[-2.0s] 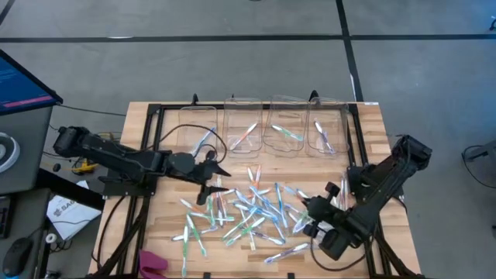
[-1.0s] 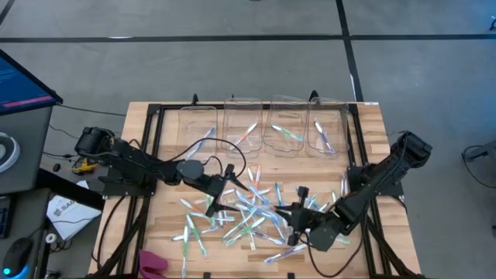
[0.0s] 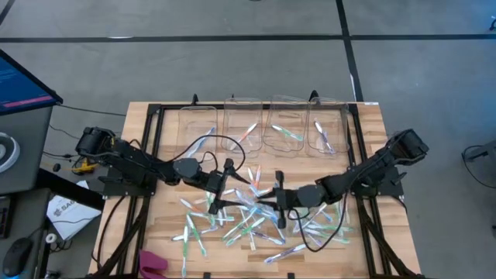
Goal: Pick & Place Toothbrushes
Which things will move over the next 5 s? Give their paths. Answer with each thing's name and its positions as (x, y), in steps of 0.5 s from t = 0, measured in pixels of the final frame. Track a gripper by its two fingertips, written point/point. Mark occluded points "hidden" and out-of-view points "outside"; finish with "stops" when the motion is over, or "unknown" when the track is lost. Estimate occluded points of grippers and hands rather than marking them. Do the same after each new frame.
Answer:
orange and white toothbrush: (253, 198) (249, 189) (247, 185) (247, 185) (248, 185) (246, 191) (237, 172) (245, 132) (243, 124) (242, 116) (242, 113)
robot's left gripper: (251, 185)/(245, 205) (251, 181)/(246, 200) (251, 176)/(249, 190) (250, 183)/(250, 185) (250, 186)/(250, 187) (249, 190)/(248, 191) (241, 172)/(241, 172) (246, 128)/(246, 128) (248, 118)/(248, 118) (245, 111)/(245, 111) (246, 113)/(247, 113)
robot's right gripper: (255, 200)/(255, 199) (250, 190)/(250, 190) (250, 187)/(250, 186) (250, 188)/(250, 185) (253, 196)/(254, 182) (269, 191)/(272, 177) (279, 213)/(283, 199) (280, 212)/(284, 198) (281, 208)/(285, 195) stops

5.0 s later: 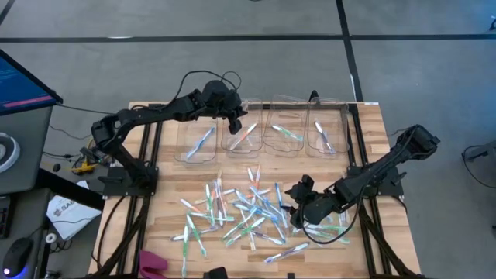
orange and white toothbrush: (242, 113) (241, 112) (240, 111) (242, 112) (245, 121) (241, 131) stops
robot's left gripper: (246, 113)/(247, 113) (245, 111)/(245, 112) (243, 110)/(244, 111) (240, 107)/(243, 112) (239, 105)/(244, 114) (241, 107)/(246, 117) (247, 123)/(250, 134) (232, 172)/(231, 184) (220, 186)/(217, 198) stops
robot's right gripper: (281, 206)/(285, 193) (281, 206)/(285, 193) (281, 206)/(285, 193) (281, 206)/(285, 193) (281, 206)/(285, 193) (281, 206)/(285, 193) (281, 207)/(285, 194) (285, 218)/(287, 205) stops

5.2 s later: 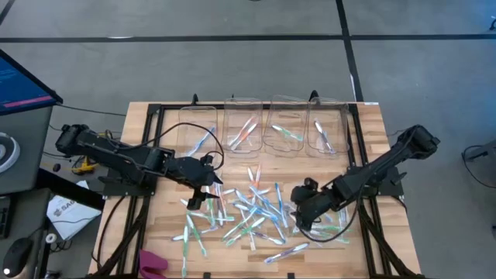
robot's right gripper: (292, 213)/(295, 199) (307, 199)/(318, 191) (322, 199)/(335, 193) (330, 199)/(343, 194) (330, 203)/(343, 198) (332, 199)/(345, 195) (329, 201)/(342, 197) (328, 202)/(340, 198) (332, 201)/(335, 200) (328, 198)/(329, 197) (309, 191)/(309, 190)

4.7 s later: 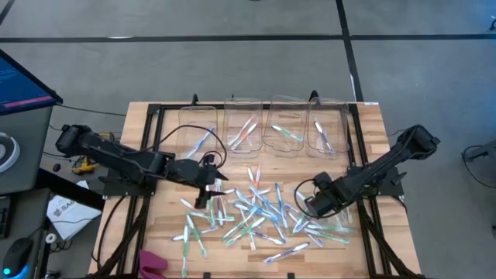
green and white toothbrush: (319, 205) (314, 198) (307, 179) (303, 142) (291, 136) (287, 136) stops
robot's left gripper: (228, 181)/(226, 194) (231, 181)/(228, 194) (231, 181)/(229, 194) (231, 181)/(229, 194) (231, 181)/(229, 194) (230, 181)/(228, 195) (229, 188)/(225, 201) (229, 191)/(224, 204) (227, 195)/(221, 207) (219, 199)/(214, 211) (213, 197)/(209, 208)
robot's right gripper: (322, 196)/(322, 195) (303, 187)/(303, 187) (288, 160)/(288, 159) (289, 126)/(289, 126) (281, 125)/(282, 125) (275, 123)/(281, 119) (287, 140)/(295, 133) (307, 168)/(314, 158) (312, 190)/(321, 180) (304, 187)/(312, 178) (301, 182)/(309, 174)

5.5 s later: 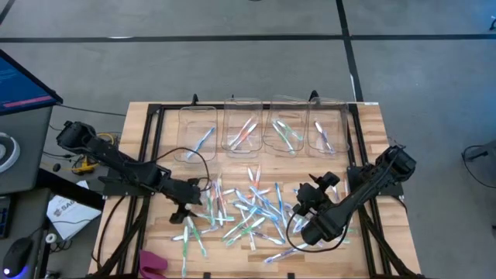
orange and white toothbrush: (197, 211) (197, 211) (197, 211) (200, 212) (202, 212) (204, 212) (213, 202) (229, 170) (243, 129) (249, 112) (246, 115)
green and white toothbrush: (212, 217) (212, 217) (212, 217) (212, 216) (215, 208) (217, 202) stops
green and white toothbrush: (210, 205) (210, 205) (210, 205) (210, 205) (212, 195) (214, 188) stops
robot's left gripper: (200, 205)/(196, 216) (189, 198)/(187, 208) (185, 201)/(183, 208) (185, 200)/(183, 206) (183, 207)/(183, 207) (183, 210)/(183, 210) (192, 211)/(192, 212) (228, 167)/(228, 168) (238, 128)/(238, 128) (240, 126)/(241, 127) (236, 129)/(237, 130)

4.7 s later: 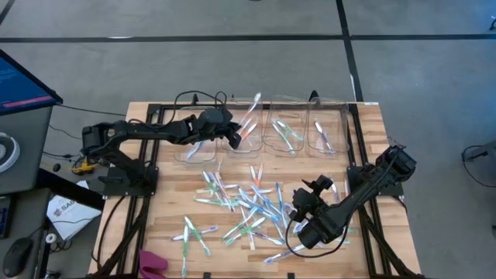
orange and white toothbrush: (249, 112) (245, 116) (247, 126) (248, 134) stops
robot's left gripper: (239, 126)/(240, 127) (236, 129)/(237, 130) (235, 128)/(238, 131) (235, 129)/(240, 134) (241, 162)/(241, 169) (230, 185)/(228, 192) stops
robot's right gripper: (294, 189)/(302, 180) (294, 189)/(302, 180) (294, 189)/(302, 180) (297, 187)/(304, 178) (315, 189)/(325, 181) (324, 197)/(335, 191) (339, 196)/(350, 191) (334, 201)/(343, 196) (331, 196)/(341, 192) stops

